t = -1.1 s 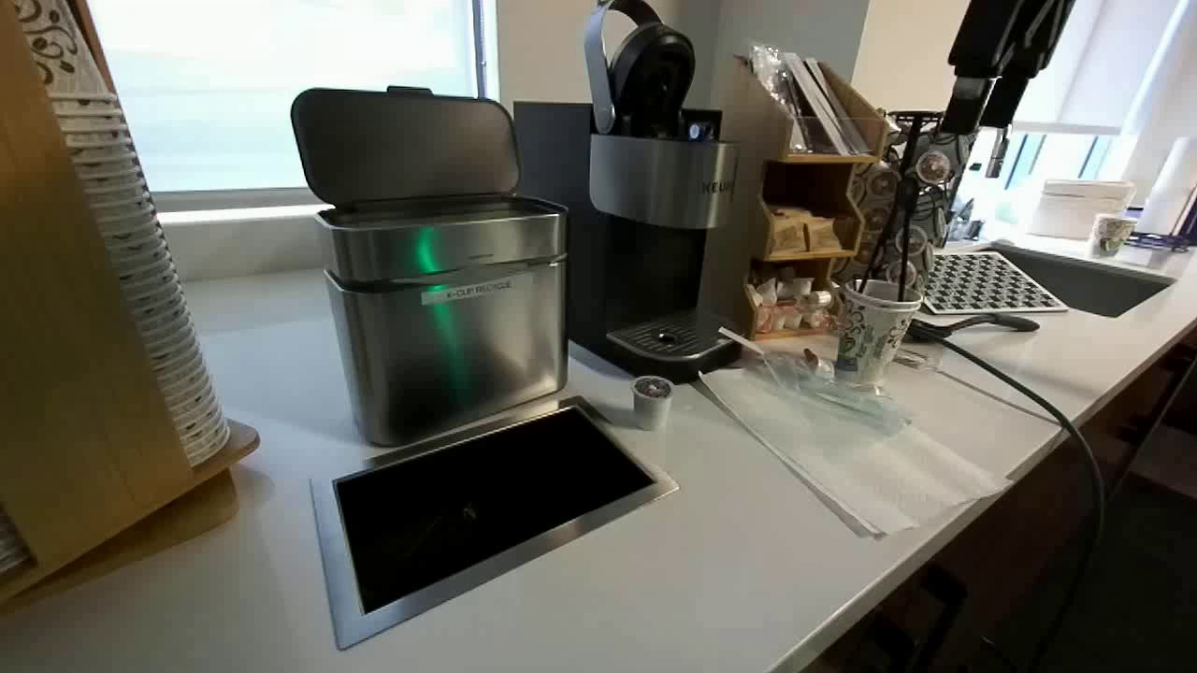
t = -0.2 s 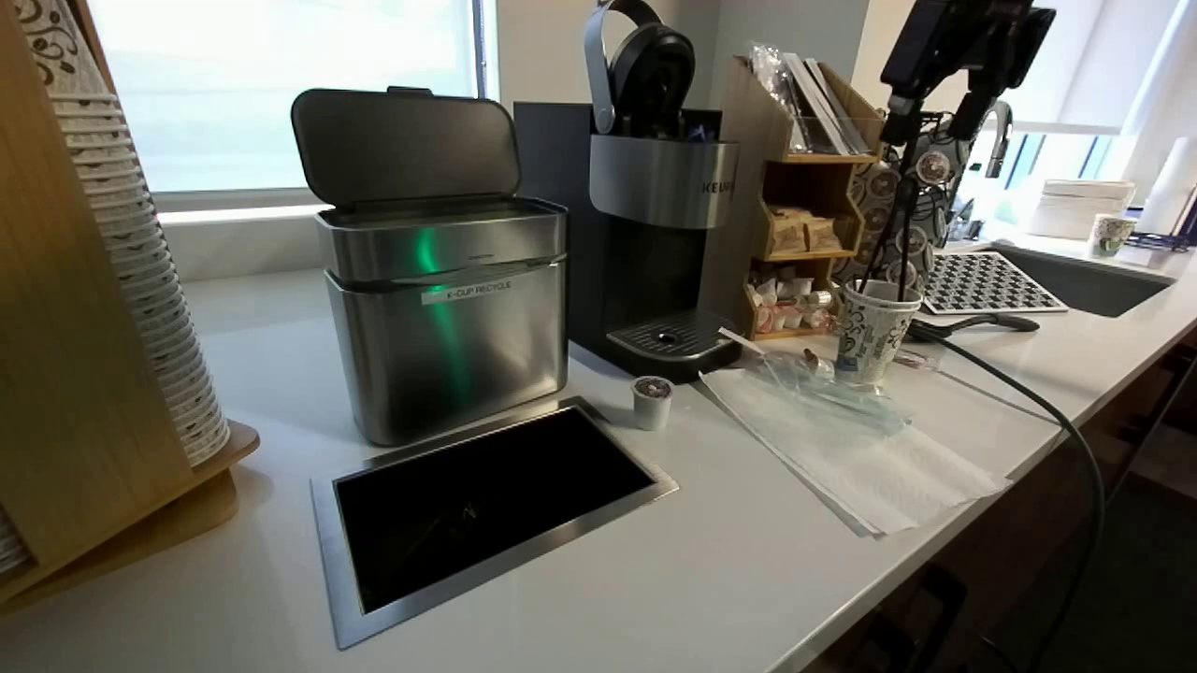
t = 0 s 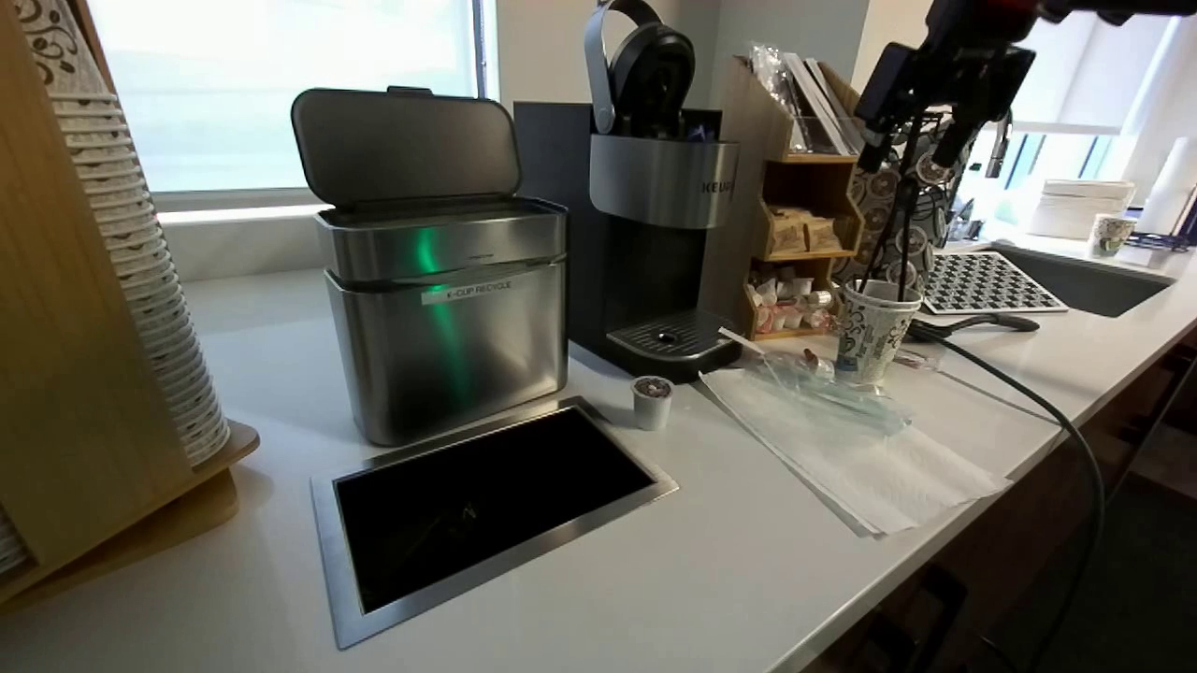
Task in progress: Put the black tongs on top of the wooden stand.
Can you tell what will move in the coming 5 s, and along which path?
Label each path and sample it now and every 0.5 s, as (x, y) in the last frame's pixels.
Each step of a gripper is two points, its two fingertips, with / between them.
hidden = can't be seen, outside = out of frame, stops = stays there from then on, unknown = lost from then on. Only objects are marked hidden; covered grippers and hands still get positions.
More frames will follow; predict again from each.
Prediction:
black tongs: (886, 267) (886, 267) (886, 267) (886, 267) (886, 267) (886, 267) (886, 267) (886, 267) (878, 267) (868, 266) (873, 224)
gripper: (938, 166)/(870, 173) (952, 196)/(875, 205) (966, 185)/(882, 192) (966, 226)/(879, 218) (959, 256)/(877, 245) (953, 262)/(873, 258) (923, 255)/(847, 255) (920, 259)/(845, 261) (885, 263)/(841, 265) (868, 259)/(849, 260) (878, 217)/(859, 217)

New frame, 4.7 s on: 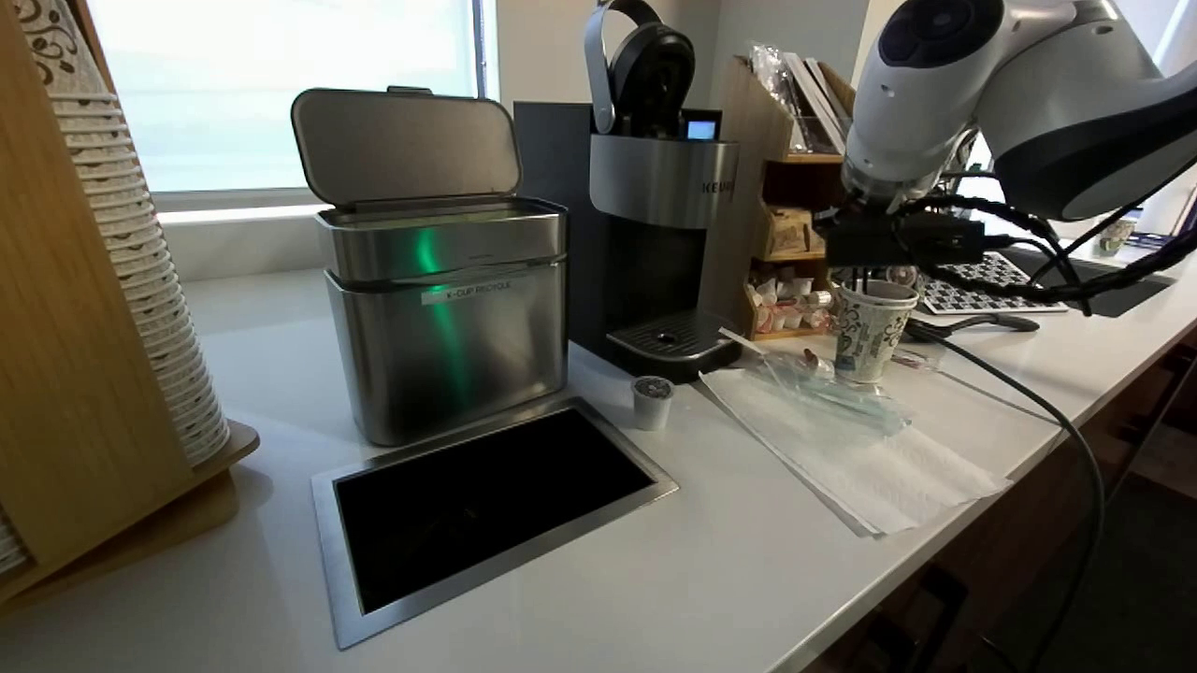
black tongs: (864, 265) (877, 185) (851, 79) (821, 55) (805, 29) (818, 9) (811, 11) (820, 20) (808, 32) (798, 40) (798, 44)
gripper: (869, 247)/(849, 248) (891, 186)/(871, 186) (848, 90)/(829, 86) (812, 27)/(795, 18) (824, 7)/outside outside outside outside (807, 54)/(793, 49) (802, 55)/(788, 52) (814, 42)/(800, 39)

